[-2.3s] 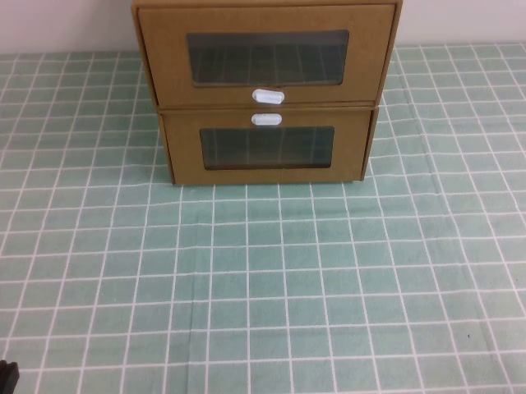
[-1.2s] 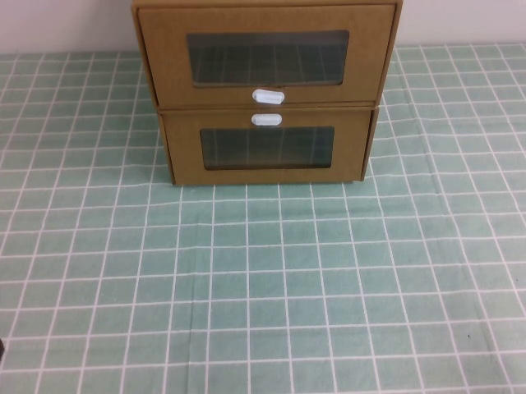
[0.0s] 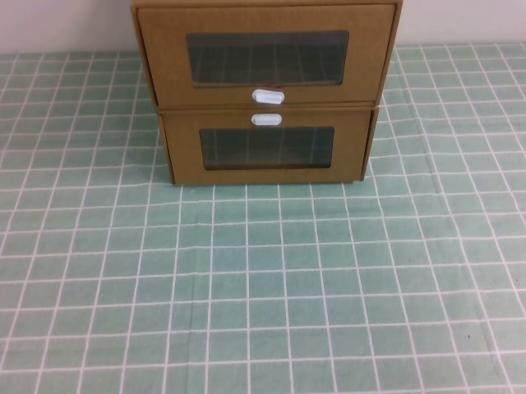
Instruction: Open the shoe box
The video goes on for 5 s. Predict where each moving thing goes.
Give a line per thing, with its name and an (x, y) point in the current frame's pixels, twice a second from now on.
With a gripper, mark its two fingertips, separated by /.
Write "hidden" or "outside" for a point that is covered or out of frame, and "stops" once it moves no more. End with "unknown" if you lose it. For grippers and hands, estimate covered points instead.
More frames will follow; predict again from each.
brown cardboard shoe box drawer with window and white handle: (267, 54) (267, 54) (267, 54) (269, 61) (272, 66) (272, 67) (272, 66) (269, 58) (267, 59) stops
left gripper: outside outside (90, 7)/(99, 21) (197, 1)/(207, 2) (244, 1)/(255, 1) (245, 2)/(255, 2) (248, 3)/(258, 4) outside outside (228, 2)/(239, 2) (228, 2)/(239, 2)
right gripper: outside outside outside (406, 115)/(424, 151) (341, 106)/(360, 110) (293, 110)/(311, 111) (269, 104)/(285, 104) (260, 108)/(276, 108) (262, 110)/(278, 109) (266, 102)/(281, 100) (260, 94)/(275, 94)

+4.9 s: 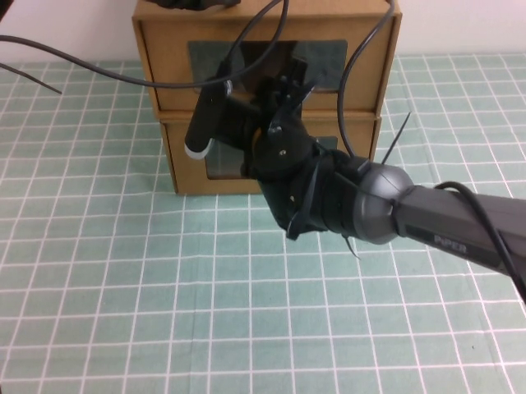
brown cardboard shoe box drawer with window and white handle: (267, 63) (272, 70) (278, 94) (275, 106) stops
right gripper: (261, 95)/(275, 95) (262, 106)/(276, 106) (265, 161)/(280, 161) (234, 200)/(249, 198) outside outside outside outside outside (522, 319)/(524, 330) (517, 335)/(522, 335)

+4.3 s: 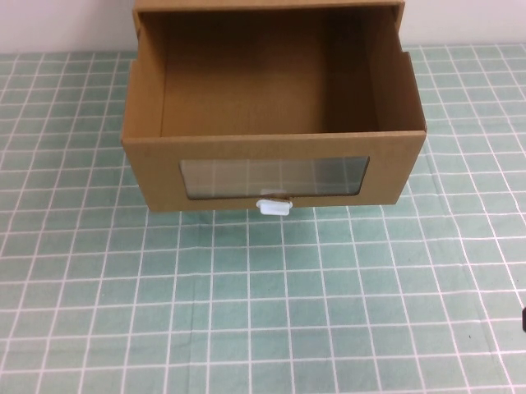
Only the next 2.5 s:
right gripper: (524, 312)/(524, 328) (519, 329)/(523, 333) (514, 346)/(521, 337) outside outside outside

